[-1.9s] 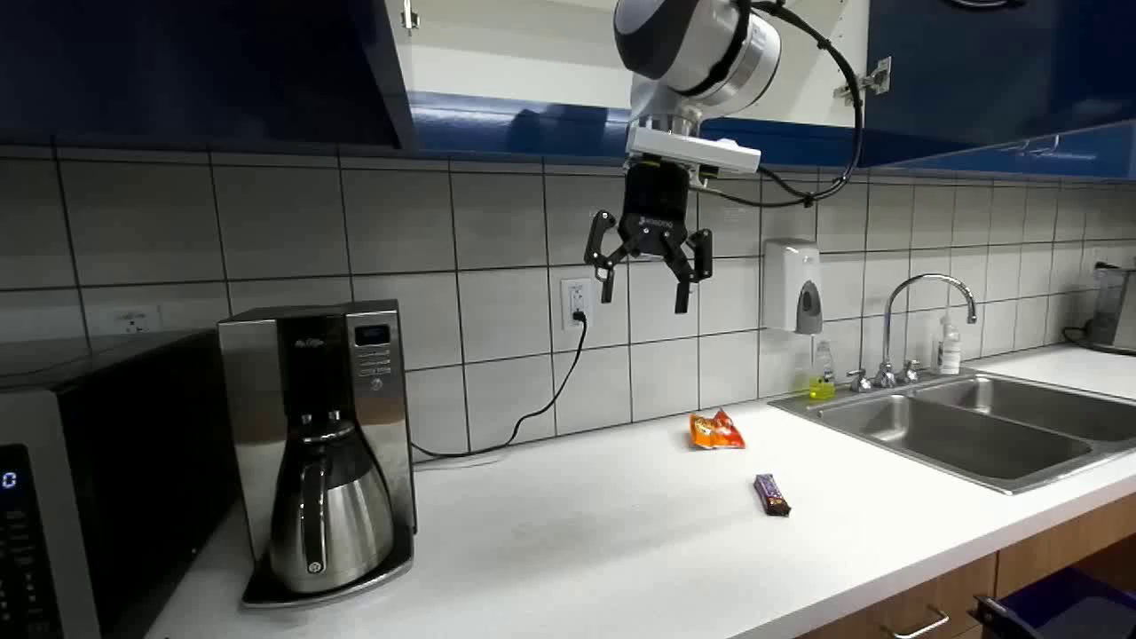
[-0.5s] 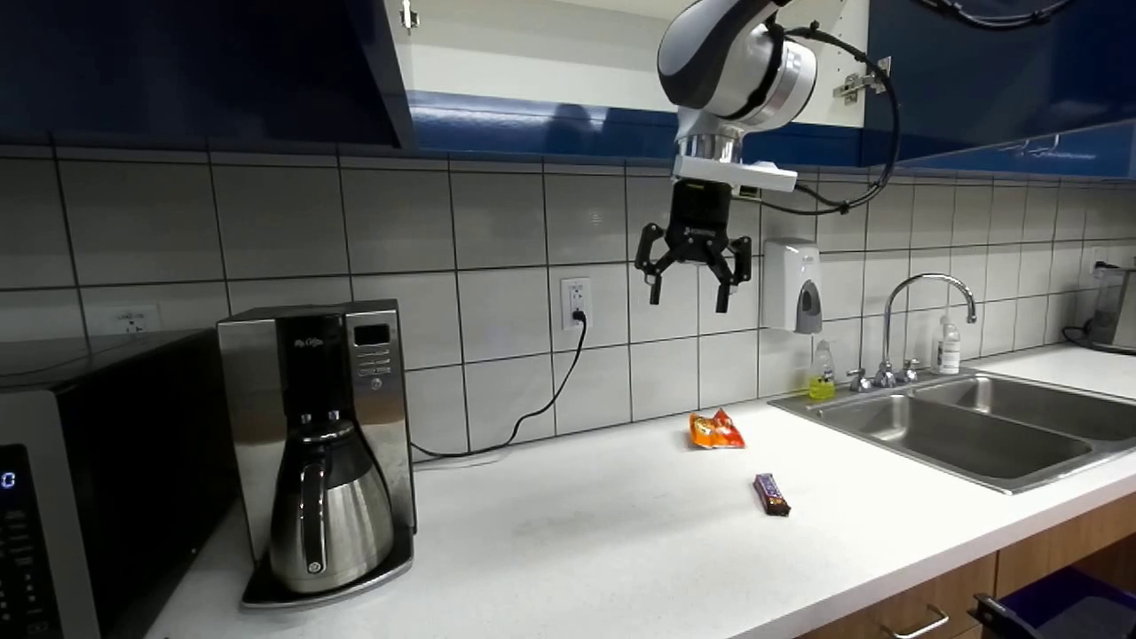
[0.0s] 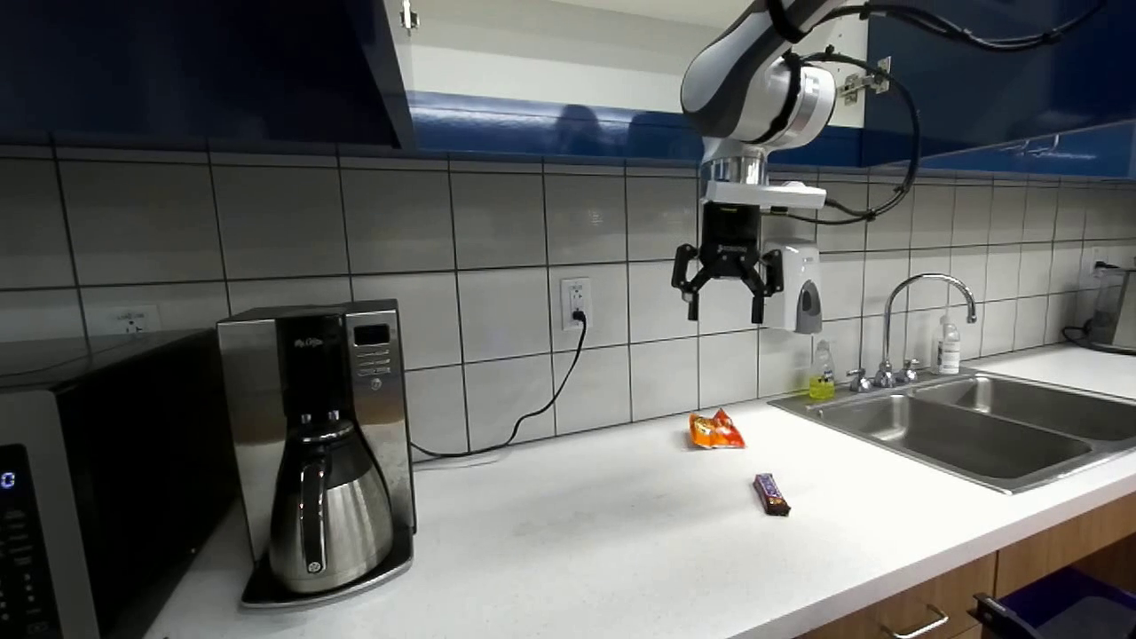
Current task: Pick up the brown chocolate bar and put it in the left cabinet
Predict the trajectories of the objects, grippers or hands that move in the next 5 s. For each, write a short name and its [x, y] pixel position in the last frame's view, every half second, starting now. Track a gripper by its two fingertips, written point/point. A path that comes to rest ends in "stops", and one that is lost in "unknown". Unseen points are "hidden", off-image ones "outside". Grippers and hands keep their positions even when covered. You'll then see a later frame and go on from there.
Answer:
gripper: [754, 324]/[697, 322] [768, 352]/[711, 350] [781, 384]/[722, 381] [785, 417]/[727, 411] [780, 432]/[724, 426] [790, 447]/[736, 443] [801, 463]/[746, 460] [796, 473]/[742, 470] [792, 481]/[739, 479] stops

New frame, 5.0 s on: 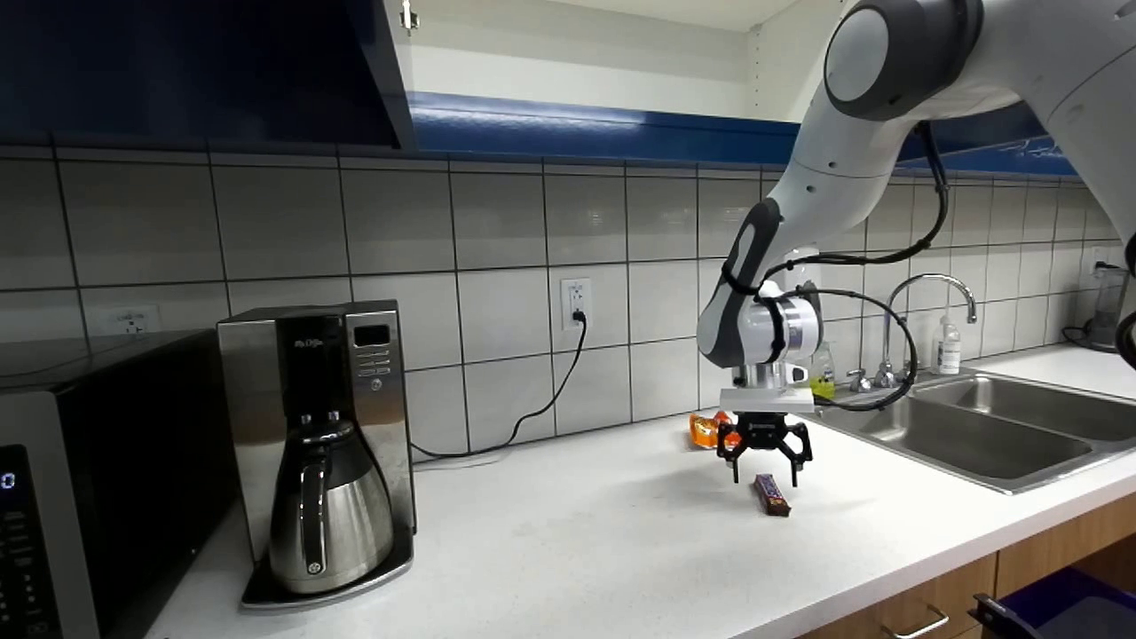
brown chocolate bar: [770, 495] [770, 495] [770, 495] [769, 493] [764, 487] [760, 478] [763, 453] [775, 452] [770, 446] [762, 408] [746, 349]
gripper: [793, 485]/[740, 484] [794, 484]/[741, 483] [796, 485]/[744, 484] [793, 494]/[743, 492] [773, 494]/[753, 493] [767, 478]/[750, 478] [767, 451]/[751, 453] [776, 448]/[761, 452] [767, 439]/[751, 443] [759, 401]/[742, 404] [744, 343]/[728, 343]

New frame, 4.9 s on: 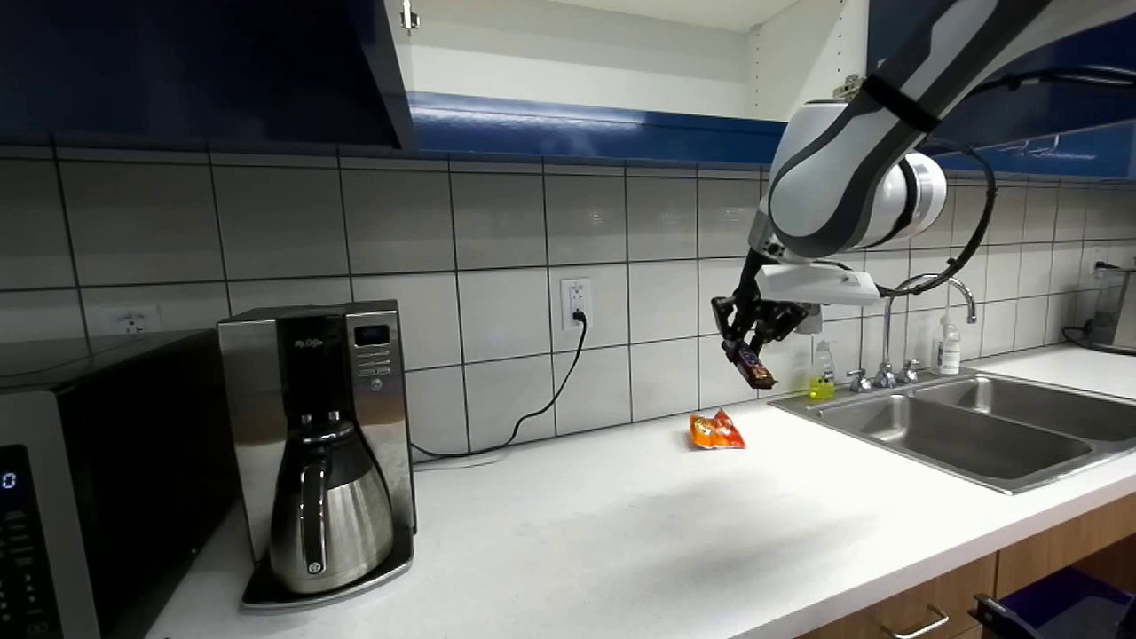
brown chocolate bar: [749, 364] [739, 306] [731, 254] [721, 206] [704, 154] [681, 121] [663, 100] [644, 92] [633, 94] [624, 98] [616, 102]
gripper: [748, 359]/[731, 359] [737, 300]/[720, 300] [730, 248]/[713, 247] [721, 202]/[704, 199] [704, 149]/[687, 145] [685, 117]/[667, 112] [668, 102]/[651, 97] [653, 95]/[636, 90] [634, 95]/[619, 89] [625, 101]/[610, 95] [631, 103]/[609, 94]

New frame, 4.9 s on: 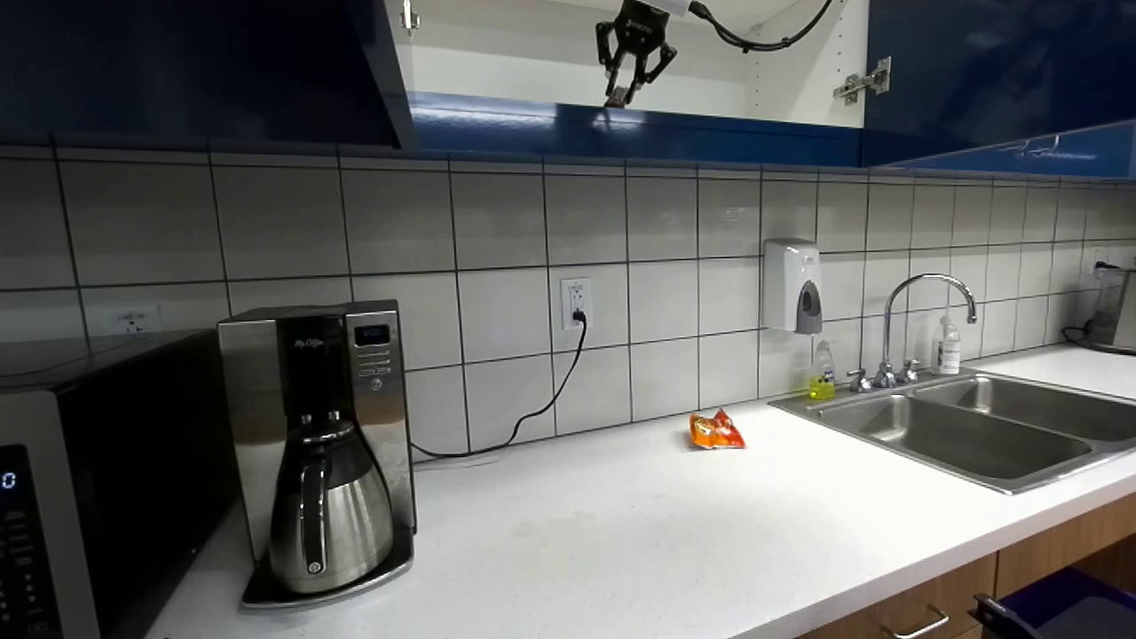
gripper: [628, 102]/[610, 95] [644, 106]/[601, 90] [647, 105]/[602, 89] [654, 95]/[607, 79] [662, 94]/[614, 78] [673, 106]/[623, 89] [690, 114]/[637, 97] [709, 113]/[654, 98] [747, 147]/[689, 144] [754, 239]/[700, 244] [754, 359]/[704, 371]

